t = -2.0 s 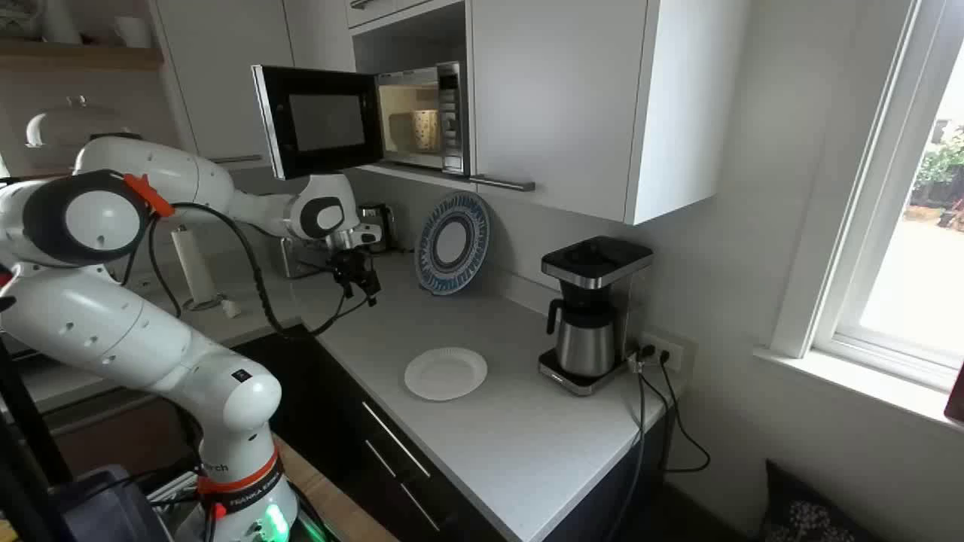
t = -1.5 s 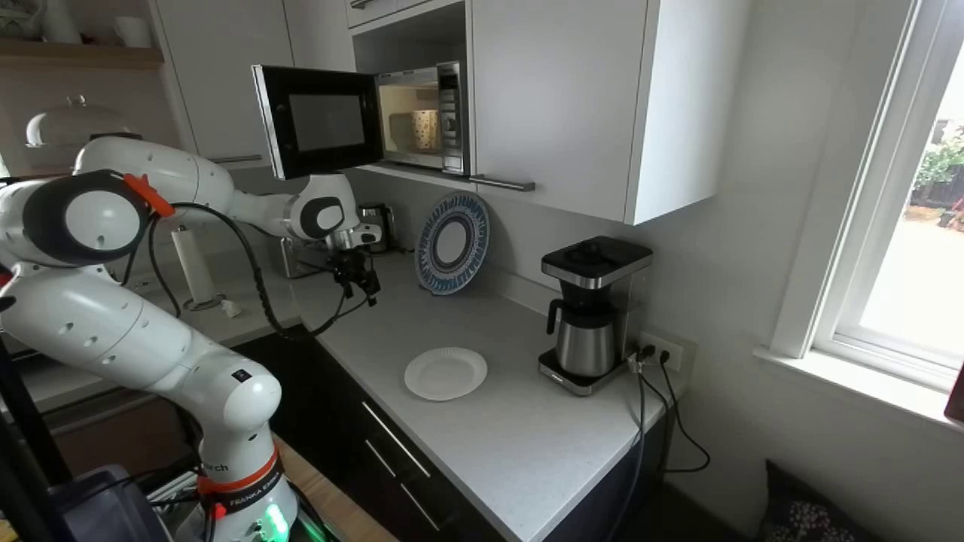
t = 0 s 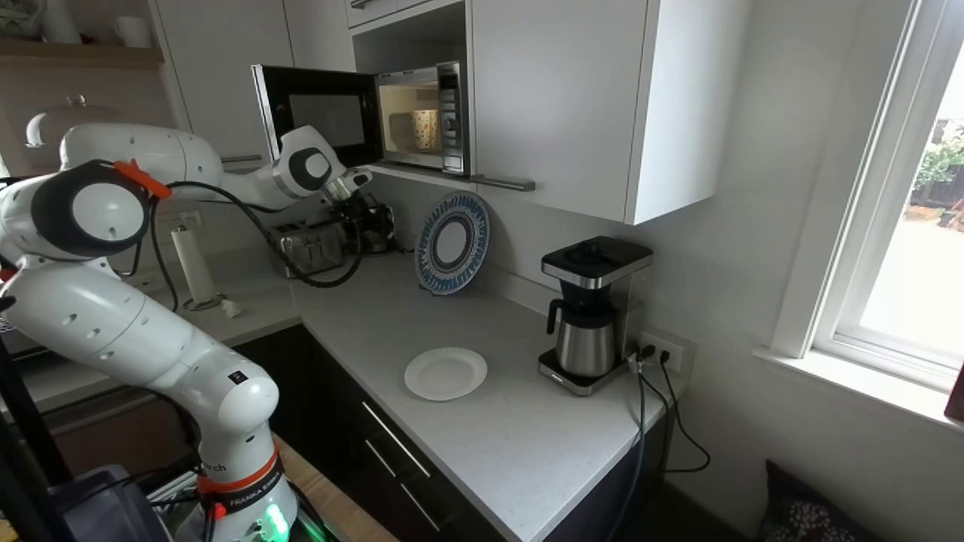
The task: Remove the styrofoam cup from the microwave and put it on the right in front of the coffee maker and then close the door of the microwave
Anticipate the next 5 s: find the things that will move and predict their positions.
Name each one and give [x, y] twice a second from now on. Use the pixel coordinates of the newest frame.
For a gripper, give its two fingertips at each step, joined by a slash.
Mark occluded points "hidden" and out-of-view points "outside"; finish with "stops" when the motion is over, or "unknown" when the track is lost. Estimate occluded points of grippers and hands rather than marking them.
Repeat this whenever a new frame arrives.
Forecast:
gripper: [395, 245]/[374, 250] [388, 224]/[370, 225] [385, 180]/[370, 174] [389, 165]/[374, 159] [389, 165]/[374, 159] [390, 162]/[374, 155] [400, 132]/[380, 123] [404, 130]/[383, 113] [407, 133]/[388, 114] [412, 116]/[392, 93] [416, 122]/[399, 95]

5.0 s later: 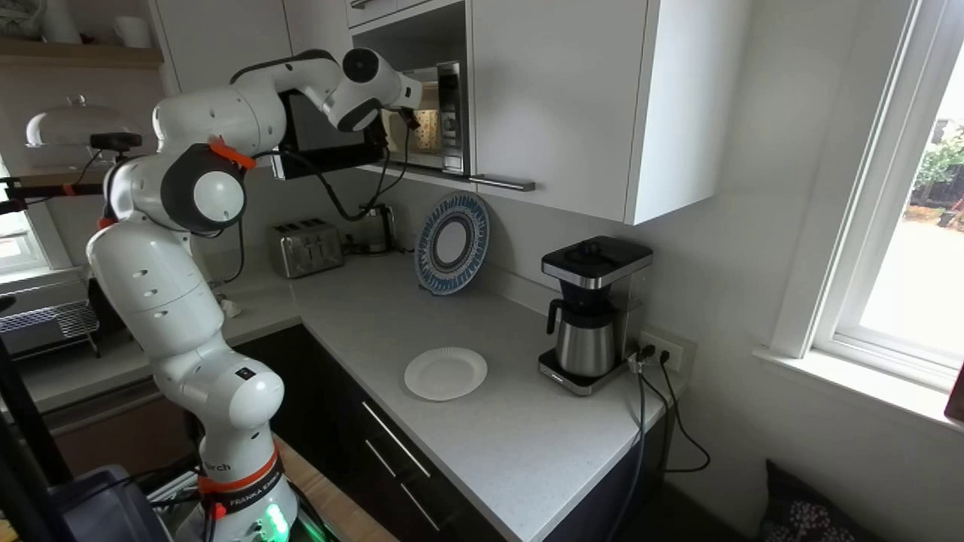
patterned disposable cup: [426, 129] [426, 129] [426, 129] [423, 131] [420, 132] [413, 128] [399, 125] [391, 137] [384, 152] [377, 166] [379, 171]
gripper: [416, 122]/[399, 95] [426, 131]/[411, 105] [431, 129]/[416, 104] [436, 133]/[421, 108] [436, 130]/[423, 108] [430, 118]/[426, 111] [420, 111]/[419, 110] [397, 119]/[396, 118] [383, 125]/[382, 125] [391, 153]/[390, 152] [393, 159]/[392, 159]

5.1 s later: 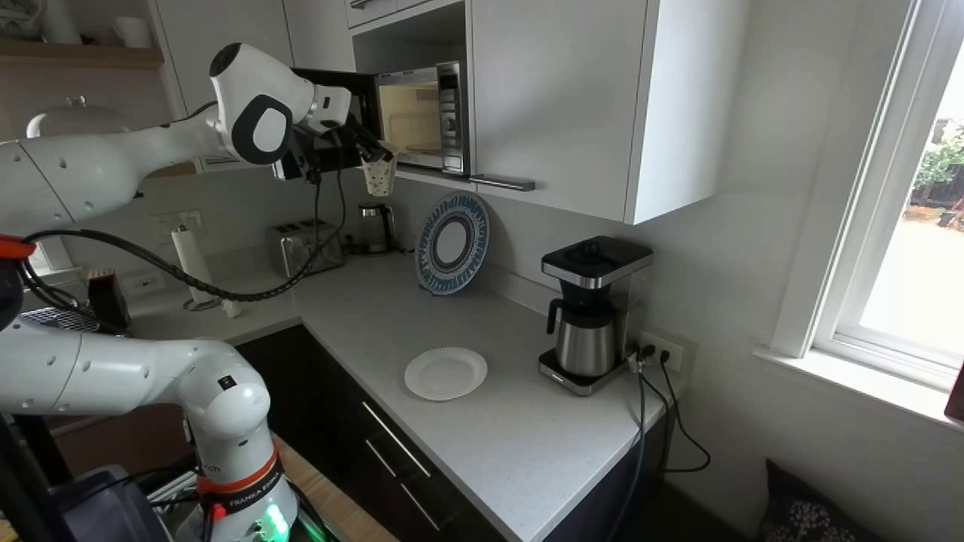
patterned disposable cup: [380, 172] [414, 204] [465, 257] [489, 284] [494, 293] [507, 328] [517, 362] [524, 390] [527, 405] stops
gripper: [393, 159]/[392, 158] [424, 189]/[424, 188] [479, 242]/[479, 241] [502, 282]/[502, 281] [502, 280]/[502, 279] [518, 318]/[518, 317] [530, 370]/[530, 368] [538, 396]/[538, 395] [538, 400]/[537, 398] [538, 406]/[537, 396] [539, 405]/[534, 379]

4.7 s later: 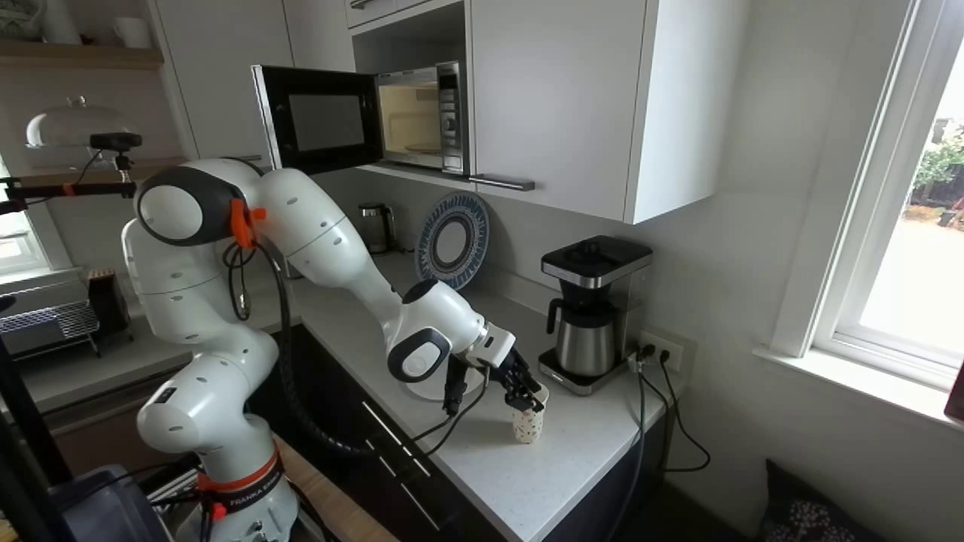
gripper: [540, 409]/[537, 391] [537, 389]/[530, 361] [520, 343]/[510, 323] [484, 282]/[468, 274] [476, 274]/[458, 268] [419, 252]/[394, 251] [364, 222]/[333, 226] [354, 216]/[321, 221] [330, 210]/[296, 212] [309, 192]/[273, 196] [294, 180]/[258, 184]

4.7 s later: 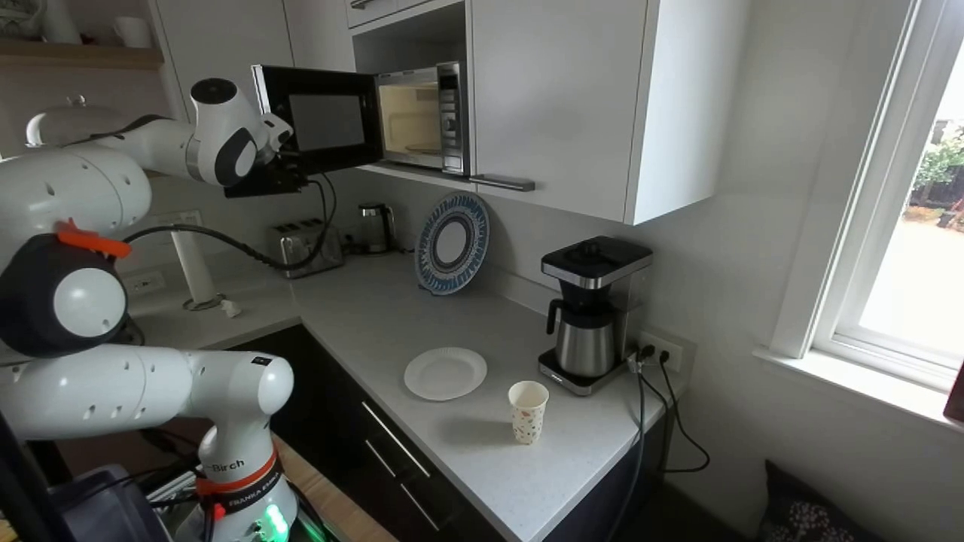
microwave door: [321, 120] [321, 120] [321, 120] [330, 120] [341, 120] [352, 120] [367, 120] [374, 120] stops
gripper: [302, 190]/[265, 193] [295, 174]/[259, 178] [304, 161]/[270, 167] [325, 163]/[294, 169] [341, 156]/[314, 164] [358, 144]/[337, 153] [378, 135]/[360, 146] [375, 128]/[357, 138] [342, 122]/[326, 133] [340, 123]/[332, 129] [360, 124]/[359, 124]

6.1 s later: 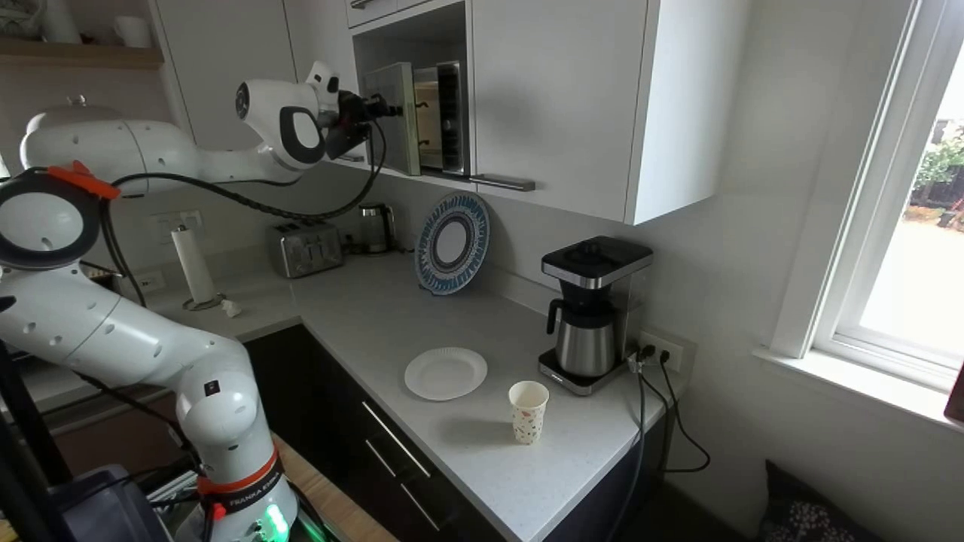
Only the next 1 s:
gripper: [396, 112]/[396, 112] [413, 103]/[413, 103] [420, 96]/[420, 96]

